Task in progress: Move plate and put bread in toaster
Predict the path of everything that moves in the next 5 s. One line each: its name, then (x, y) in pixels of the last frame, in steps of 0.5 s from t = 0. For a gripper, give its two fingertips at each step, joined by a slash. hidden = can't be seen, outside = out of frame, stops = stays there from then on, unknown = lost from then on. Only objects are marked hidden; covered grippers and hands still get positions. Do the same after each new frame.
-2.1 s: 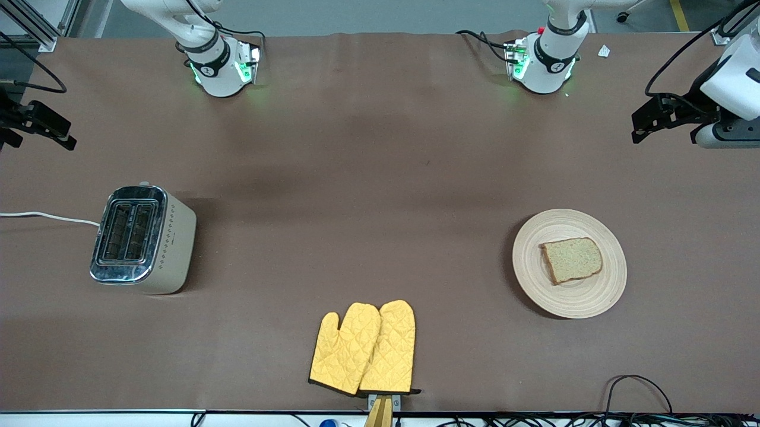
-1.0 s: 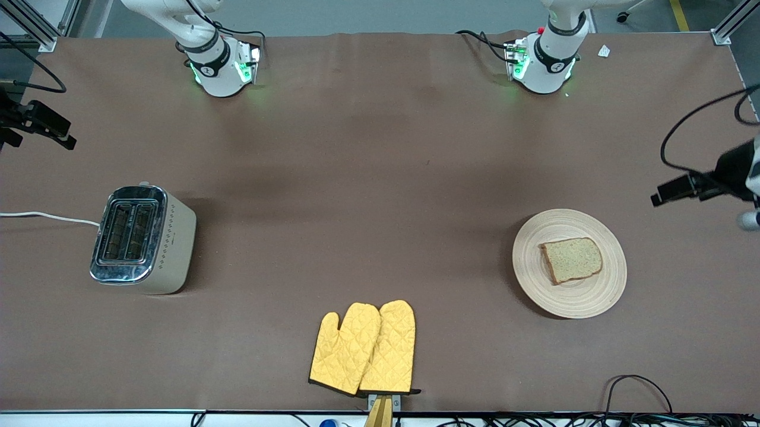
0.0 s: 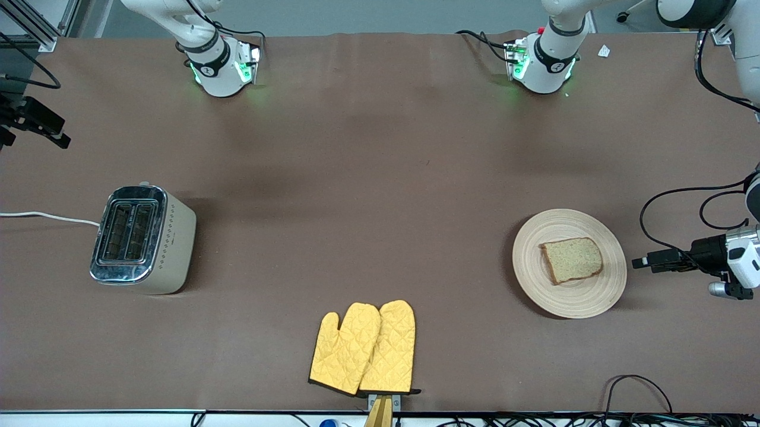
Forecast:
round wooden plate: (569, 263) (569, 263) (568, 263) (568, 263) (565, 263) (517, 262) (452, 262) (397, 256) (377, 248) (371, 240) (369, 238)
slice of bread: (571, 260) (571, 260) (571, 260) (570, 260) (568, 260) (522, 259) (456, 259) (399, 254) (378, 245) (373, 238) (372, 236)
robot's left gripper: (634, 266)/(651, 270) (633, 267)/(647, 273) (620, 270)/(629, 274) (612, 271)/(618, 274) (610, 271)/(612, 272) (567, 271)/(568, 272) (498, 270)/(500, 271) (441, 262)/(443, 263) (414, 246)/(416, 246) (416, 246)/(425, 249) (469, 280)/(488, 282)
robot's right gripper: (15, 142)/(66, 144) (11, 141)/(62, 145) (5, 140)/(55, 144) (5, 141)/(56, 144) (6, 141)/(57, 144) (10, 142)/(60, 144) (8, 142)/(57, 144) (4, 141)/(54, 144) (1, 141)/(52, 143) (27, 145)/(75, 144) (158, 171)/(200, 173)

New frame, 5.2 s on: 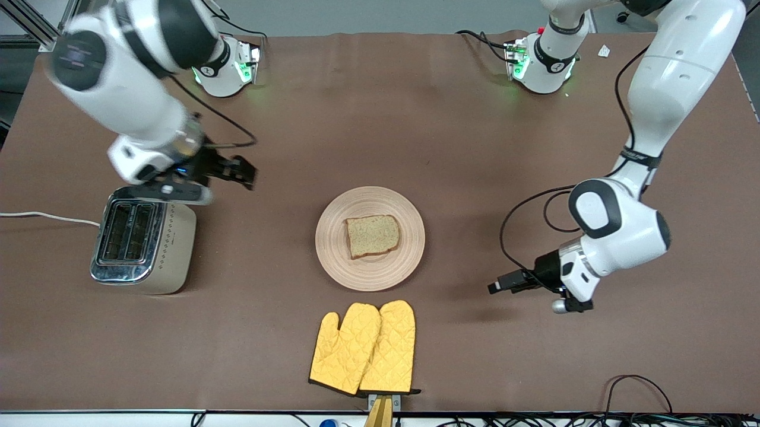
slice of bread: (372, 236) (372, 236) (372, 236) (373, 237) (372, 238) (359, 242) (310, 244) (238, 241) (166, 237) (128, 238) (127, 237)
robot's left gripper: (489, 290)/(509, 290) (523, 281)/(555, 278) (581, 223)/(626, 219) (634, 161)/(688, 156) (646, 130)/(702, 127) (643, 127)/(697, 124) stops
robot's right gripper: (207, 183)/(248, 186) (309, 217)/(343, 221) (327, 229)/(356, 232) (345, 233)/(355, 234) (349, 235)/(350, 235) (344, 232)/(345, 232) (307, 231)/(308, 231) (216, 229)/(217, 229) (120, 217)/(121, 217) (90, 231)/(91, 230) (89, 226)/(90, 226)

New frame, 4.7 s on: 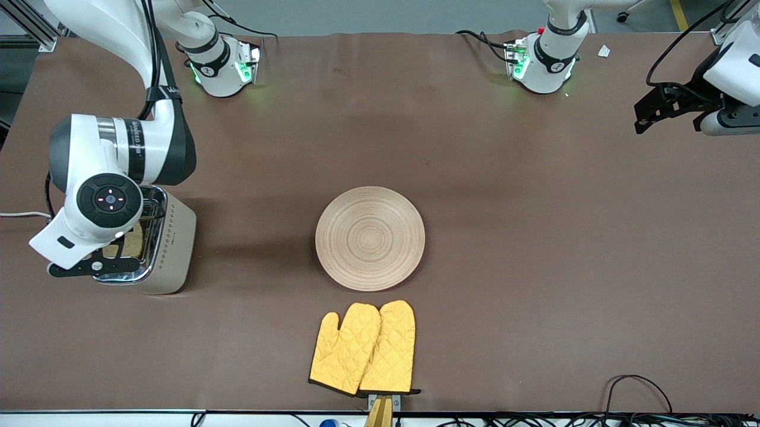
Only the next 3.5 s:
slice of bread: (121, 240) (129, 236) (129, 235) (128, 234) (127, 233) (136, 235) stops
robot's right gripper: (86, 230)/(87, 230) (90, 224)/(91, 224) (79, 220)/(80, 220) (85, 220)/(86, 220) (92, 221)/(93, 221) (128, 232)/(136, 233) (113, 223)/(155, 229) (71, 179)/(118, 187)

